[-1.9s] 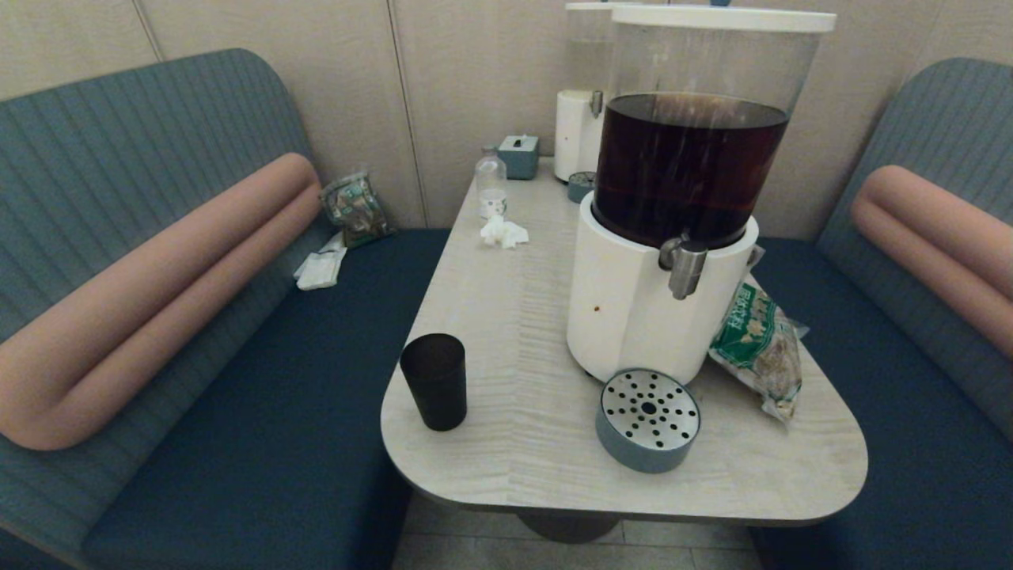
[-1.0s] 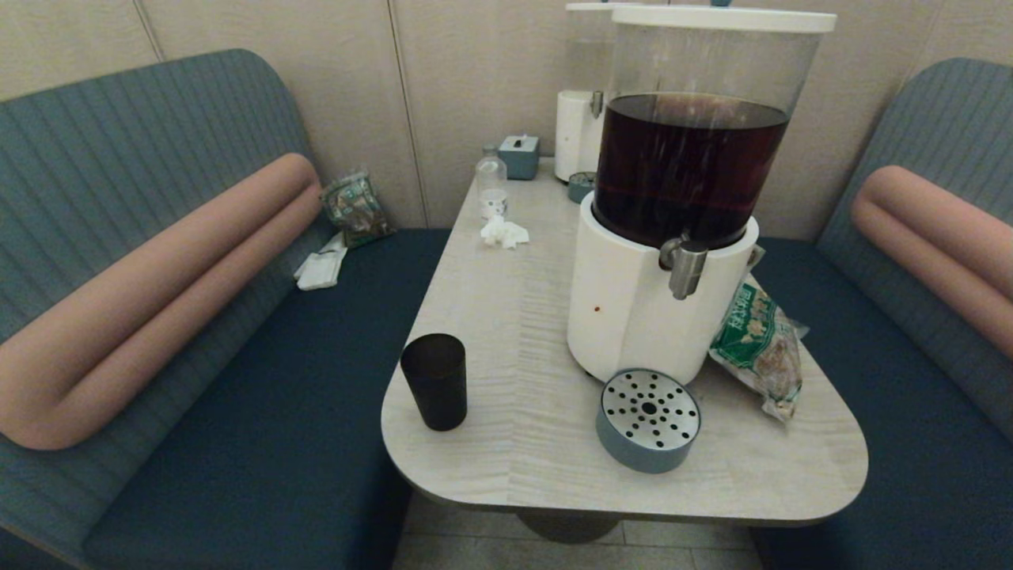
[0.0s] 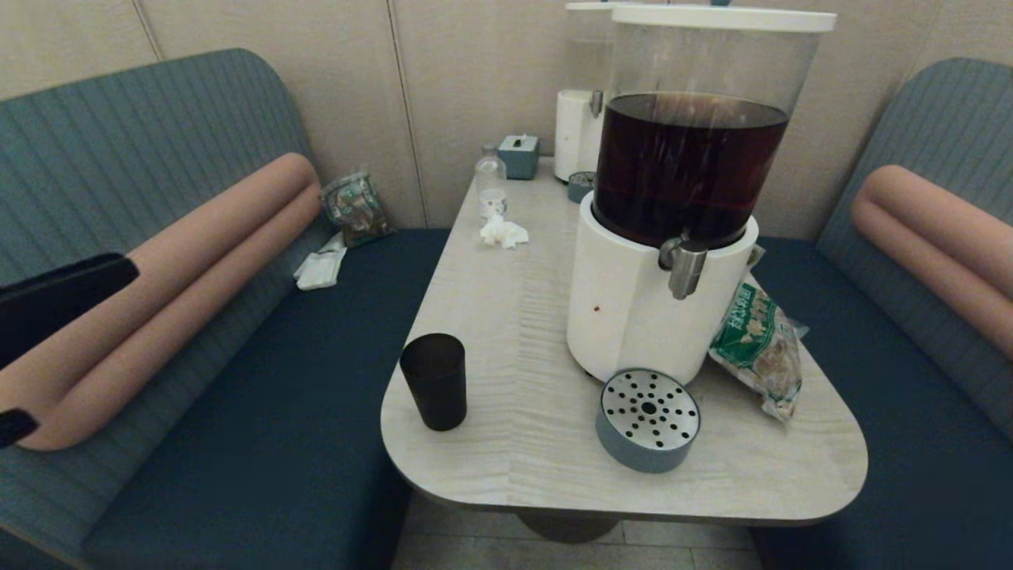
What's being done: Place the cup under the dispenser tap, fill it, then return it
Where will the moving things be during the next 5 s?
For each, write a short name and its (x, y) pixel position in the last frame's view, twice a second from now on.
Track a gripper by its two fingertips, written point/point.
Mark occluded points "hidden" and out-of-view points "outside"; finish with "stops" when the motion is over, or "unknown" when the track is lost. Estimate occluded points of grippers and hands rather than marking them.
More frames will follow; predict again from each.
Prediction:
robot's left gripper: (123, 262)/(124, 262) (206, 209)/(222, 215) (276, 304)/(301, 336) (305, 334)/(334, 372) (332, 367)/(352, 407) (358, 366)/(373, 410) (378, 360)/(392, 406) (380, 352)/(395, 396) (393, 344)/(408, 387) (420, 359)/(433, 407) (438, 350)/(455, 395)

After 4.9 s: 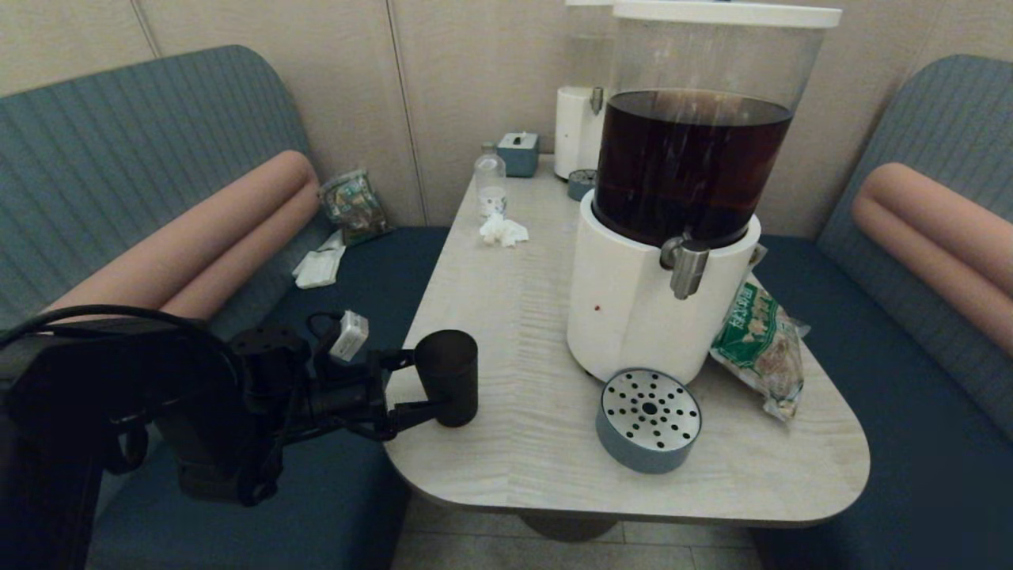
black plastic cup: (449, 377) (449, 374) (449, 370) (449, 368) (448, 367) (447, 368) (449, 358) (524, 349) (588, 348) (620, 363) (638, 372)
robot's left gripper: (436, 352)/(452, 399) (445, 348)/(464, 392) (446, 344)/(465, 389) (445, 343)/(466, 387) (450, 352)/(465, 383) (451, 355)/(463, 380) (455, 342)/(466, 372) (528, 319)/(542, 353) (592, 332)/(610, 365) (622, 345)/(640, 378) (640, 350)/(659, 383)

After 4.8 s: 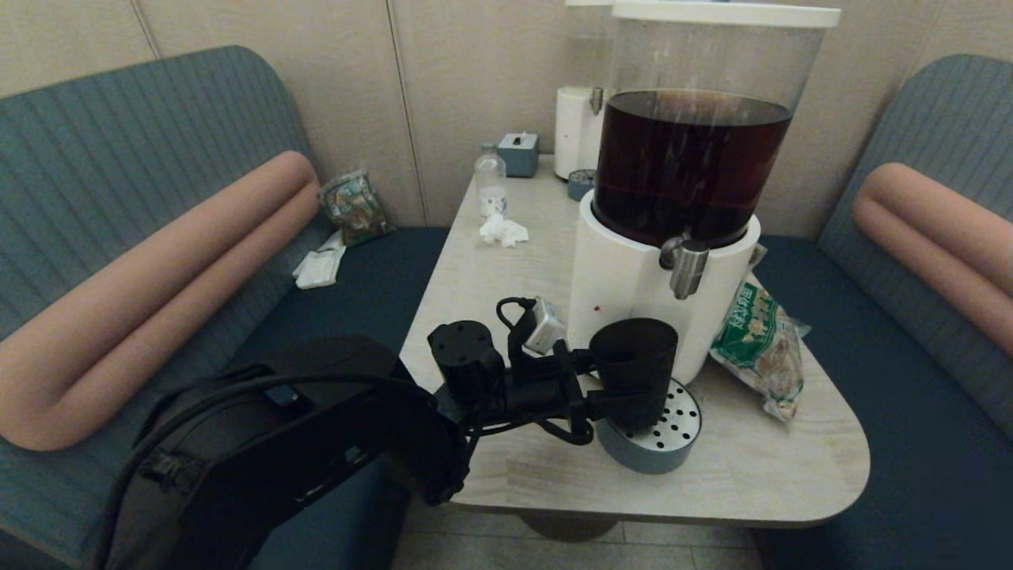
black plastic cup: (633, 372) (644, 372) (655, 372) (652, 374) stops
robot's left gripper: (634, 355)/(652, 388) (643, 352)/(662, 385) (639, 351)/(665, 395) (634, 347)/(665, 401) (625, 360)/(658, 420) (610, 380)/(644, 446) (542, 368)/(576, 428) (262, 216)/(283, 225) outside outside outside

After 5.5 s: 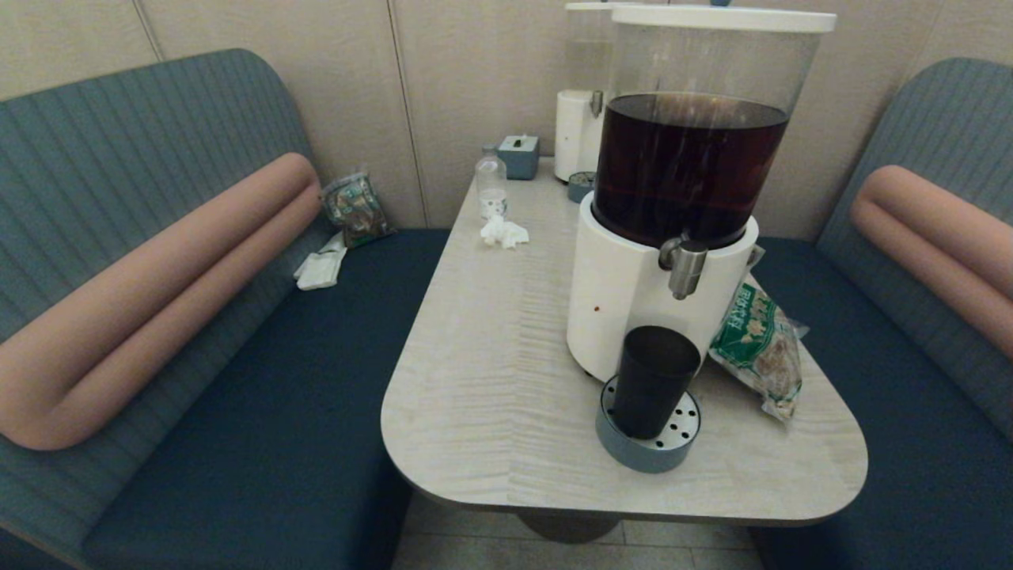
robot's right gripper: outside outside outside outside (906, 235)/(908, 236) (788, 213)/(790, 214) (739, 212)/(741, 212) (704, 218)/(706, 218) (705, 228)/(707, 228) (696, 232)/(698, 232) (692, 231)/(693, 231)

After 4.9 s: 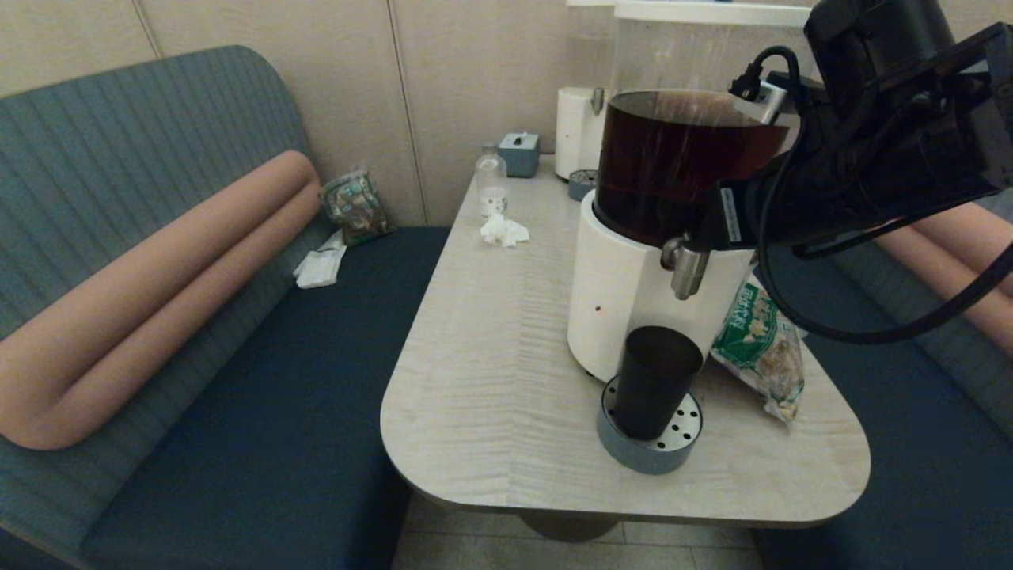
robot's right gripper: (695, 235)/(696, 235) (685, 231)/(687, 232) (674, 232)/(676, 232) (660, 233)/(662, 234) (659, 236)/(660, 237) (670, 218)/(672, 218) (702, 188)/(703, 188) (856, 142)/(858, 143) outside outside outside

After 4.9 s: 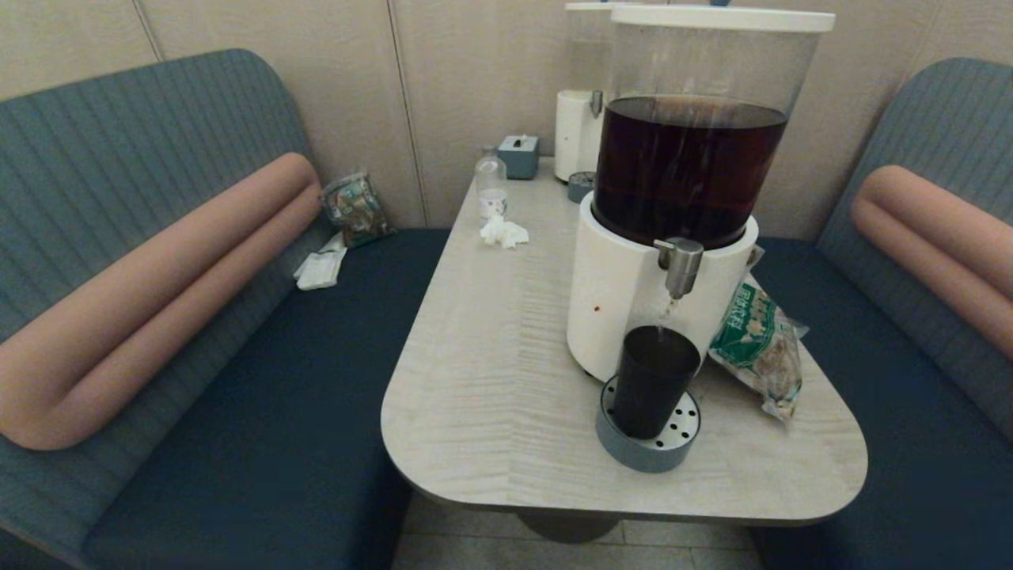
robot's left gripper: outside outside outside outside outside (279, 89)/(280, 89) (428, 224)/(429, 224) (508, 222)/(509, 222) (588, 210)/(588, 211) (616, 218)/(616, 219) (622, 230)/(623, 230)

